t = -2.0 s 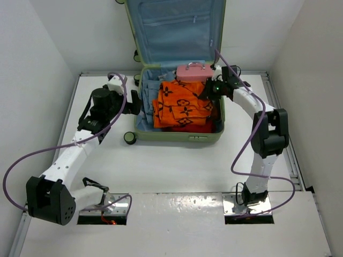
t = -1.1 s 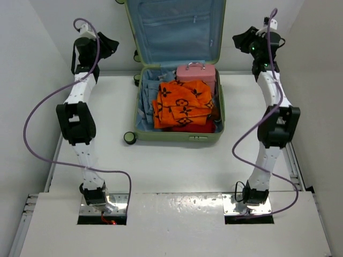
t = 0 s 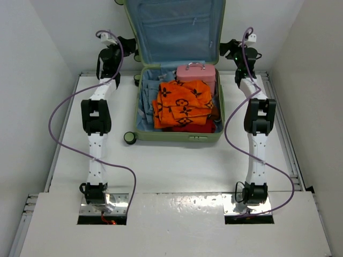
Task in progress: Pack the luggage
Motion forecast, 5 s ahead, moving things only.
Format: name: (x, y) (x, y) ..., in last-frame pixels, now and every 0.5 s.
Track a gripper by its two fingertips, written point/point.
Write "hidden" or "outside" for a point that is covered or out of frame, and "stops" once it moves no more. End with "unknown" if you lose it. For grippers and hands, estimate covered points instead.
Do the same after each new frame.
green hard-shell suitcase: (176, 75) (174, 83) (179, 96) (174, 98) (161, 100) (130, 102) (130, 102) (132, 100) (145, 93) (153, 97) (109, 91)
robot's left gripper: (128, 41)/(136, 39) (125, 57)/(133, 57) (104, 75)/(118, 83) (107, 89)/(120, 98) (107, 107)/(117, 113) (76, 112)/(92, 110) (61, 124)/(74, 113) (76, 132)/(87, 122) (93, 100)/(105, 94) (87, 79)/(103, 73) (57, 101)/(76, 92)
robot's right gripper: (218, 44)/(227, 44) (222, 57)/(230, 57) (248, 62)/(258, 62) (225, 99)/(231, 98) (199, 120)/(203, 115) (174, 102)/(177, 97) (197, 59)/(205, 57) (176, 83)/(182, 82) (192, 96)/(196, 95) (180, 131)/(182, 127) (127, 126)/(127, 118)

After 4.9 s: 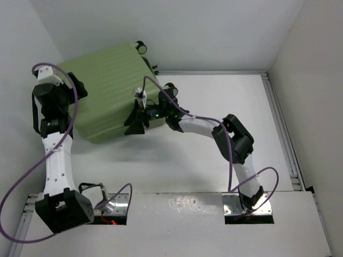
green hard-shell suitcase: (109, 92) (110, 91) (111, 91) (113, 91) (126, 87) (131, 88) (134, 88) (135, 88) (138, 88) (139, 88) (143, 89)
robot's left gripper: (61, 91)/(81, 83) (44, 106)/(60, 94) (45, 102)/(59, 93) (44, 97)/(60, 91) (59, 86)/(76, 83) (64, 92)/(80, 87) (79, 115)/(88, 110) (86, 112)/(94, 107) (90, 107)/(97, 103) (98, 106)/(100, 105) (104, 108)/(105, 107)
robot's right gripper: (126, 131)/(125, 124) (167, 88)/(171, 80) (168, 86)/(171, 77) (173, 105)/(172, 88) (172, 97)/(170, 81) (179, 97)/(177, 89) (183, 96)/(182, 88) (190, 95)/(190, 85) (197, 88)/(199, 78) (194, 123)/(197, 121) (184, 118)/(191, 114)

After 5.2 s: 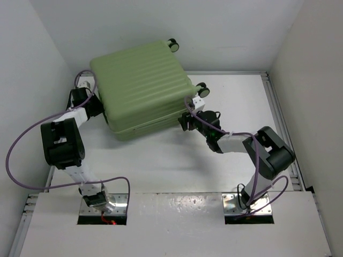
green hard-shell suitcase: (144, 89) (144, 90) (144, 90) (144, 90) (144, 90) (143, 90) (143, 90) (143, 90) (144, 88) (146, 85) (147, 82)
robot's left gripper: (104, 109)/(106, 108) (105, 110)/(107, 109) (105, 110)/(107, 109) (105, 110)/(107, 109) (105, 111)/(106, 110) (105, 112)/(106, 111) (104, 112)/(106, 111) (103, 112)/(104, 112) (103, 110)/(104, 109) (102, 101)/(104, 101) (104, 94)/(105, 93)
robot's right gripper: (180, 118)/(188, 113) (205, 106)/(206, 106) (196, 115)/(204, 112) (184, 118)/(193, 114) (187, 112)/(189, 111) (189, 113)/(189, 113) (192, 112)/(192, 112) (197, 109)/(197, 109) (196, 104)/(196, 104) (192, 95)/(192, 95) (190, 77)/(190, 77)

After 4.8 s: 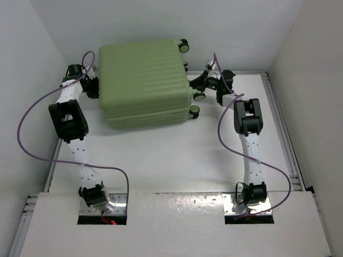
green hard-shell suitcase: (147, 83) (148, 81) (148, 82) (148, 83) (148, 84) (139, 91) (131, 97) (129, 97) (129, 97) (130, 96) (133, 95)
robot's left gripper: (103, 97)/(105, 96) (100, 90)/(107, 89) (89, 91)/(105, 88) (65, 59)/(85, 57) (59, 72)/(78, 66) (64, 80)/(83, 74) (63, 107)/(78, 96) (53, 131)/(67, 117) (65, 139)/(76, 125) (70, 132)/(83, 120) (76, 132)/(90, 121)
robot's right gripper: (190, 83)/(190, 83) (190, 72)/(190, 72) (219, 77)/(225, 76) (203, 87)/(203, 87) (192, 100)/(193, 100) (191, 124)/(191, 124) (165, 128)/(166, 128) (203, 88)/(208, 85) (208, 81)/(215, 78) (198, 89)/(203, 80) (193, 86)/(198, 72)

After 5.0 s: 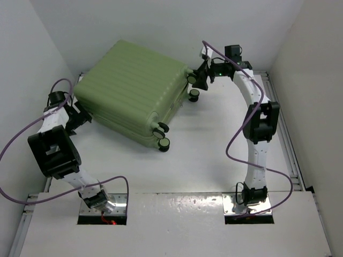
green hard-shell suitcase: (133, 95) (136, 93) (142, 89) (142, 88) (142, 89) (142, 89) (141, 91) (138, 97) (137, 97) (137, 97) (133, 88)
robot's left gripper: (76, 132)/(90, 121) (82, 133)/(97, 123) (88, 115)/(102, 107) (83, 108)/(99, 100) (105, 102)/(124, 99) (86, 113)/(103, 104) (80, 116)/(96, 105) (82, 120)/(98, 110) (75, 128)/(91, 117) (86, 139)/(99, 126) (91, 125)/(103, 113)
robot's right gripper: (193, 85)/(198, 71) (189, 86)/(193, 75) (195, 88)/(199, 82) (194, 92)/(203, 81) (205, 89)/(217, 82) (222, 85)/(223, 85) (198, 92)/(199, 93) (190, 112)/(191, 113) (196, 108)/(197, 110) (184, 119)/(184, 120) (176, 105)/(177, 106)

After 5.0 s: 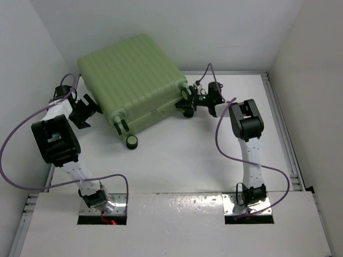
robot's left gripper: (91, 124)/(102, 112) (74, 102)/(91, 92) (90, 126)/(104, 119) (96, 126)/(110, 119) (98, 127)/(113, 120) (109, 117)/(123, 111) (113, 126)/(127, 119) (115, 128)/(128, 122) stops
robot's right gripper: (176, 105)/(176, 106) (186, 108)/(189, 111) (196, 115)/(204, 110) (189, 123)/(194, 118) (181, 122)/(188, 116) (180, 120)/(189, 114) (173, 117)/(179, 113) (165, 122)/(172, 116) (164, 116)/(172, 111) (164, 113)/(167, 111) (164, 111)/(165, 111)

